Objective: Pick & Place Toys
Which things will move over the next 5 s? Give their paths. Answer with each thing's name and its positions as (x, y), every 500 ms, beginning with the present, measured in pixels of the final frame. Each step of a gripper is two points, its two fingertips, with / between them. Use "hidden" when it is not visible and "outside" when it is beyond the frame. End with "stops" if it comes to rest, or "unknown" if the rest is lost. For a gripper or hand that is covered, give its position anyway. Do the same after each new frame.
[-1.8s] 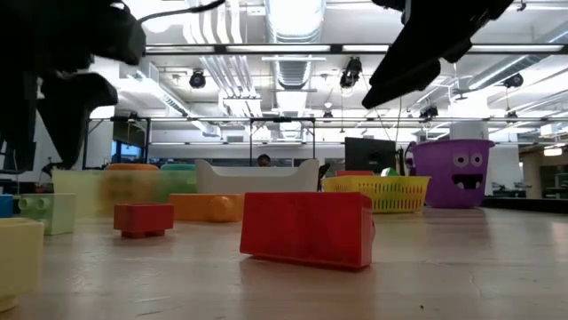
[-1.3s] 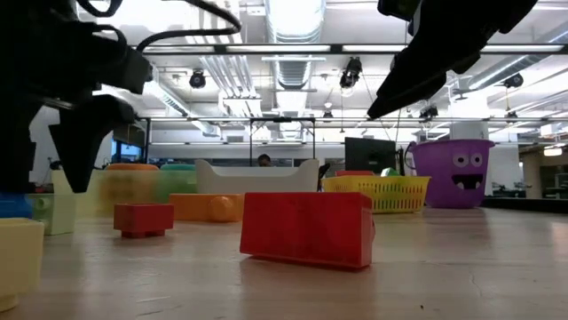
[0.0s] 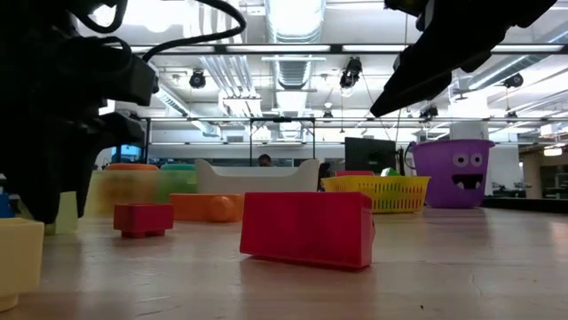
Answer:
light green toy block: (49, 213) (47, 213) (45, 213) (72, 178) (157, 74) hidden hidden hidden hidden hidden hidden
robot's left gripper: (71, 220)/(54, 222) (82, 218)/(22, 227) (71, 220)/(16, 228) (59, 214)/(42, 216) outside outside outside outside outside outside outside
robot's right gripper: (387, 93)/(374, 112) (390, 87)/(375, 109) (390, 86)/(374, 108) (394, 72)/(371, 94) outside outside outside outside outside outside outside

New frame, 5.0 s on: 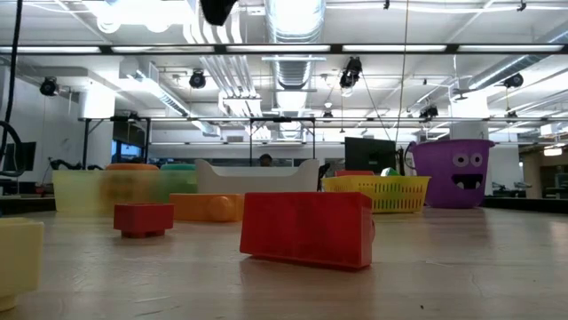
light green toy block: hidden hidden (367, 88) (385, 149) (396, 169) (399, 177) (399, 179) (399, 181) hidden hidden hidden
robot's left gripper: outside (247, 11)/outside (208, 92)/(220, 54) (202, 91)/(212, 53) (202, 91)/(212, 52) (203, 90)/(214, 52) (203, 90)/(214, 52) (203, 90)/(213, 53) (201, 92)/(211, 56) (199, 95)/(211, 57) (195, 46)/outside
robot's right gripper: outside outside (351, 86)/(357, 88) (378, 154)/(386, 153) (382, 175)/(390, 174) (384, 183)/(391, 182) (379, 184)/(389, 182) (374, 181)/(389, 179) (375, 148)/(387, 148) (386, 76)/(384, 95) (364, 90)/(359, 104)

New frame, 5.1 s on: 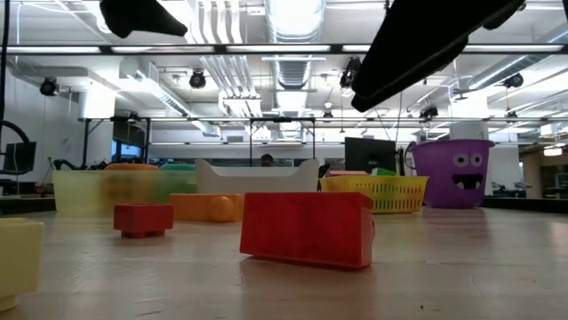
large red toy block: (307, 229) (307, 229) (307, 229) (310, 228) (319, 226) (325, 210) (331, 156) (359, 70) (380, 105) (382, 143) (384, 160)
robot's left gripper: (189, 34)/outside (179, 37)/outside (178, 37)/outside (178, 38)/outside stops
robot's right gripper: (356, 94)/(356, 107) (350, 161)/(344, 153) (327, 183)/(325, 166) (316, 202)/(318, 181) (341, 236)/(336, 205) (339, 221)/(338, 217) (338, 184)/(338, 183) (362, 72)/(362, 71) (388, 115)/(388, 115) (388, 156)/(388, 156) (394, 176)/(395, 176)

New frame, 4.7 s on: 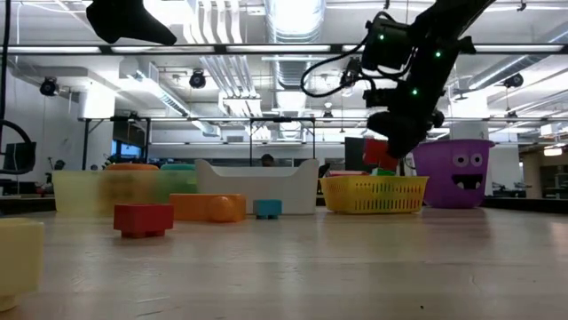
large red toy block: (382, 155) (385, 164) (388, 168) (388, 169) stops
robot's left gripper: (176, 41)/outside (176, 42)/outside (176, 42)/outside (176, 42)/outside (176, 42)/outside (175, 44)/outside (175, 44)/outside (165, 49)/outside (151, 48)/outside stops
robot's right gripper: (390, 165)/(390, 165) (395, 174)/(395, 174) (395, 179)/(395, 178) (395, 180)/(396, 180) (394, 183)/(397, 180) (390, 164)/(396, 160) (360, 110)/(358, 113) (310, 152)/(303, 147) (273, 185)/(266, 178) (275, 207)/(269, 200) (274, 208)/(273, 208)

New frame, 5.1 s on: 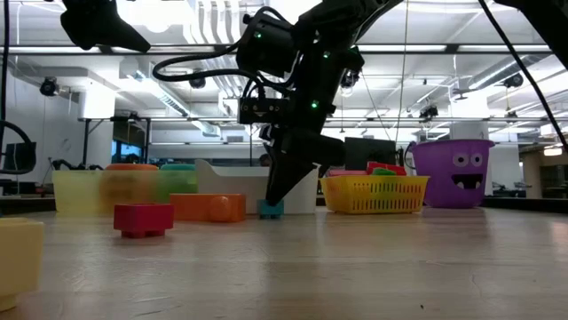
small teal toy block: (271, 209) (291, 209) (295, 210) (296, 211) (294, 210) (291, 210) (301, 188) (321, 152) (346, 155) (357, 169) (358, 172)
robot's left gripper: (151, 48)/outside (150, 48)/outside (150, 49)/outside (147, 51)/outside (145, 54)/(132, 3) (151, 49)/outside (161, 68)/(155, 23) stops
robot's right gripper: (274, 209)/(274, 208) (294, 205)/(290, 200) (290, 193)/(283, 187) (286, 190)/(281, 183) (292, 196)/(286, 192) (297, 217)/(290, 210) (294, 216)/(290, 212) (302, 153)/(300, 152) (351, 160)/(350, 157) (356, 176)/(354, 171) (358, 178)/(355, 172)

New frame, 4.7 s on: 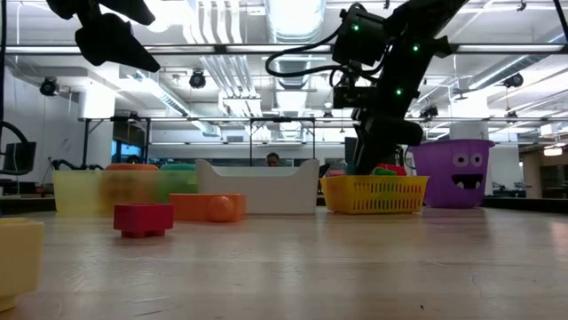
robot's left gripper: (160, 69)/(154, 25) (160, 69)/(154, 25) (159, 70)/(154, 24) (159, 70)/(154, 24) (158, 70)/(151, 24) (161, 67)/(155, 19) (167, 44)/outside (164, 133)/(113, 105) (184, 180)/(113, 187) (178, 213)/(100, 227) (183, 208)/(142, 217)
robot's right gripper: (356, 176)/(354, 172) (358, 178)/(355, 172) (358, 178)/(355, 172) (358, 173)/(355, 168) (354, 165)/(352, 160) (351, 122)/(353, 123) (366, 79)/(370, 84) (379, 86)/(381, 90) (400, 41)/(398, 53) (424, 11)/(418, 31) (420, 23)/(416, 44)

